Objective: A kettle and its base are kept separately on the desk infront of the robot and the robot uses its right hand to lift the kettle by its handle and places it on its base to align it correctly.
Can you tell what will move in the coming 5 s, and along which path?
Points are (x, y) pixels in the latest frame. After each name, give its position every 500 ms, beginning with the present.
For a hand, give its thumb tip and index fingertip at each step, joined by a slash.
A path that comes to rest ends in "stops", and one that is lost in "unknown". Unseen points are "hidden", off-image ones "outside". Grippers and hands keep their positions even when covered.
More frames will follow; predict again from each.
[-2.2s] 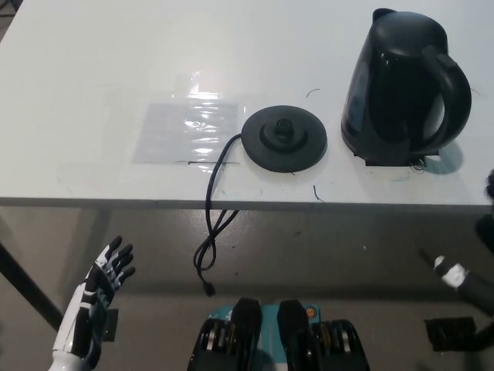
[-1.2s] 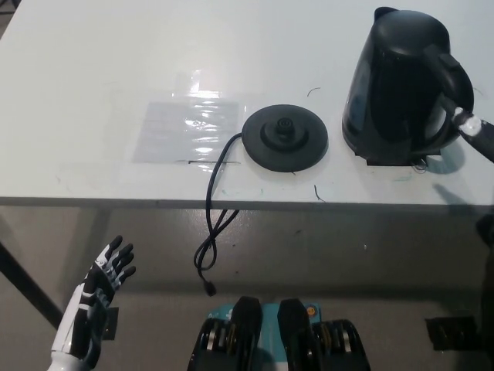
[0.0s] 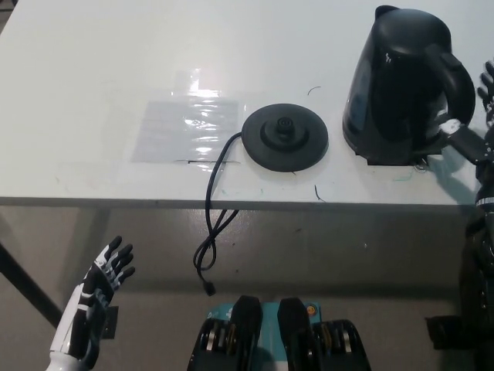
black electric kettle: (403, 90) (422, 96) (434, 104) (431, 102) (422, 83) (408, 43) (367, 22) (328, 28) (304, 30) (298, 36) (299, 44)
right robot hand: (432, 118)/(489, 63) (469, 98)/(482, 66) (481, 99)/(492, 60) (480, 95)/(492, 55) (479, 73)/(492, 32) (471, 38)/(488, 0) (429, 13)/(457, 0) (387, 12)/(418, 0) (358, 12)/(390, 0) (349, 16)/(380, 0) (347, 26)/(376, 0)

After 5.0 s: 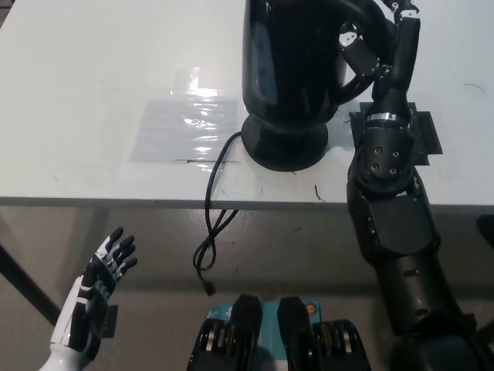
black electric kettle: (299, 44) (301, 47) (301, 53) (300, 60) (299, 65) (296, 66) (294, 67) (292, 69) (292, 71) (294, 73) (299, 77)
right robot hand: (347, 26)/(376, 0) (347, 28)/(376, 0) (346, 34)/(373, 0) (343, 42)/(368, 2) (340, 48)/(362, 5) (337, 49)/(361, 5) (336, 49)/(359, 6) (333, 51)/(359, 8) (333, 54)/(363, 8) (335, 56)/(368, 10) (340, 60)/(372, 15)

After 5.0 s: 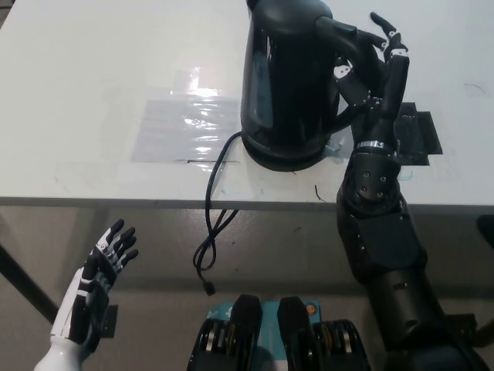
black electric kettle: (299, 77) (305, 82) (304, 83) (290, 74) (272, 77) (266, 88) (289, 87) (294, 84) (293, 84) (293, 87) (289, 86)
left robot hand: (93, 256)/(122, 221) (93, 254)/(122, 220) (94, 251)/(122, 216) (94, 249)/(123, 214) (94, 248)/(122, 213) stops
right robot hand: (340, 60)/(372, 15) (350, 66)/(385, 20) (348, 69)/(384, 25) (334, 61)/(364, 19) (310, 63)/(334, 17) (298, 76)/(324, 22) (326, 75)/(354, 20) (337, 67)/(362, 20) (337, 65)/(368, 16) (333, 73)/(366, 24) (328, 76)/(355, 24)

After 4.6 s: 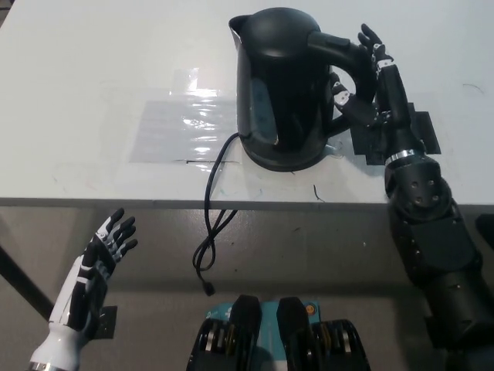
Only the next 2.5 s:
right robot hand: (333, 75)/(364, 26) (327, 77)/(353, 23) (360, 61)/(376, 0) (375, 81)/(408, 0) (405, 193)/(467, 83) (398, 271)/(460, 185)

